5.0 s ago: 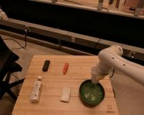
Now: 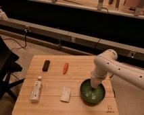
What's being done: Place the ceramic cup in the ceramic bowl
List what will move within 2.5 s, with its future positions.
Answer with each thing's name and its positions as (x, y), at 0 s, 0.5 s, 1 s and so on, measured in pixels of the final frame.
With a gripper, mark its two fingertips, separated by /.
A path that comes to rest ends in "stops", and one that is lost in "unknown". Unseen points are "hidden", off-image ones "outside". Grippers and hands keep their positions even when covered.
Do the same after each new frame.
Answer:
pale ceramic cup: (94, 80) (94, 80) (94, 81) (93, 81) (92, 82) (92, 83)
robot's right gripper: (96, 83)/(96, 82) (95, 83)/(95, 82) (95, 83)/(95, 82) (94, 84)/(94, 83) (94, 88)/(93, 81) (93, 93)/(93, 77)

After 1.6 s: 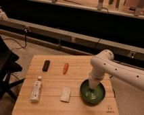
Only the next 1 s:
robot's right gripper: (94, 84)/(94, 83) (94, 89)/(93, 80) (93, 93)/(93, 77)

